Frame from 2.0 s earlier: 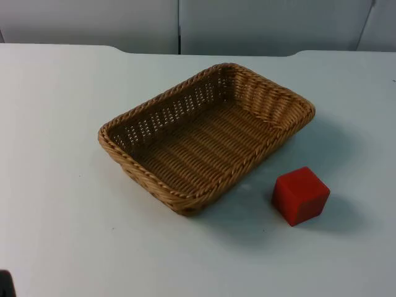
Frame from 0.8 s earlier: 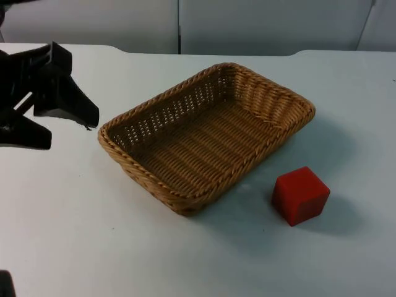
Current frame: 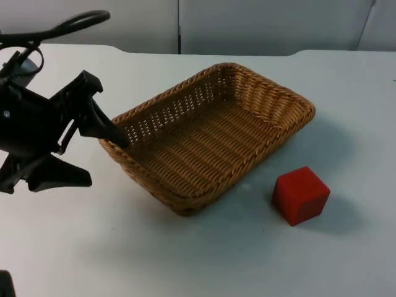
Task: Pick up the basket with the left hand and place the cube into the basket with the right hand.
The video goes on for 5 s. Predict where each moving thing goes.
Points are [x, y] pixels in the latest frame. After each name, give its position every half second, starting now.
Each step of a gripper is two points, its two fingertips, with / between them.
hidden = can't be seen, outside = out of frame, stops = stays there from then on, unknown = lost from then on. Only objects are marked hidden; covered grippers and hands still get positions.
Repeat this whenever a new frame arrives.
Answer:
brown wicker basket: [206, 136] [206, 136] [225, 130] [208, 79] [189, 93] stops
red cube: [300, 196] [300, 196] [300, 196] [300, 196] [300, 196] [300, 196] [300, 196] [300, 196] [300, 196] [301, 192] [302, 186]
left gripper: [127, 145]/[90, 181] [138, 136]/[108, 175] [150, 167]/[142, 176] [128, 118]/[118, 124] [98, 119]/[86, 125] stops
right gripper: outside outside outside outside outside outside outside outside [316, 134]/[314, 121] [310, 148]/[311, 131] [299, 172]/[307, 149]

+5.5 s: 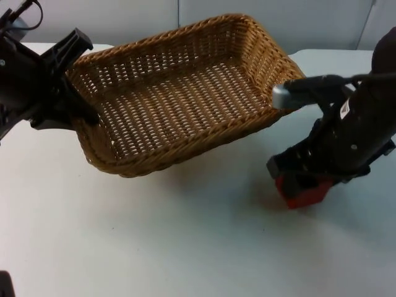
brown wicker basket: [189, 95] [193, 76] [188, 96] [188, 95] [188, 95] [187, 99] [187, 98] [184, 97] [193, 116] [205, 140] [212, 155]
red cube: [303, 181] [324, 97] [311, 75] [244, 26] [207, 83] [187, 111] [187, 110] [185, 109] [193, 128] [205, 152] [212, 166]
left gripper: [98, 121]/[85, 126] [100, 118]/[87, 124] [97, 121]/[85, 126] [97, 121]/[85, 126] [97, 121]/[85, 126] [97, 123]/[84, 126] [97, 123]/[84, 126] [95, 121]/[83, 125] [94, 106]/[82, 111] [94, 88]/[82, 93] [93, 77]/[82, 82]
right gripper: [289, 195]/[303, 167] [305, 111]/[318, 84] [293, 92]/[304, 65] [231, 42]/[244, 19] [194, 96]/[207, 71] [187, 90]/[199, 64] outside outside outside outside outside

